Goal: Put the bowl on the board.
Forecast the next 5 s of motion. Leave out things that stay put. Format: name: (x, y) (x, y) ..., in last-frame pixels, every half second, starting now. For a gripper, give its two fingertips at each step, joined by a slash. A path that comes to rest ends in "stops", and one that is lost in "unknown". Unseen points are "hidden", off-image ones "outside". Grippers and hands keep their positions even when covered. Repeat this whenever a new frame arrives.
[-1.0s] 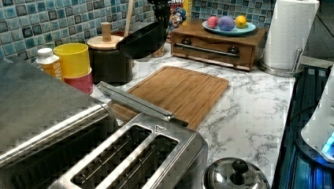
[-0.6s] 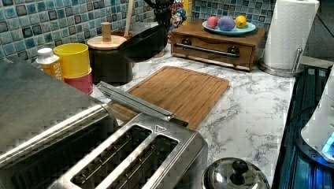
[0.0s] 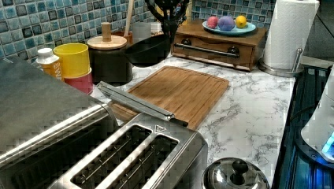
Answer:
black bowl: (148, 51) (179, 62) (195, 66) (191, 65) (190, 69) stops
black robot gripper: (167, 43)/(171, 43) (195, 56)/(199, 57) (210, 62)/(214, 63) (206, 61)/(211, 62) (198, 63)/(211, 64) (198, 63)/(211, 64) (199, 63)/(211, 62) (198, 64)/(211, 62) (196, 65)/(209, 65) stops

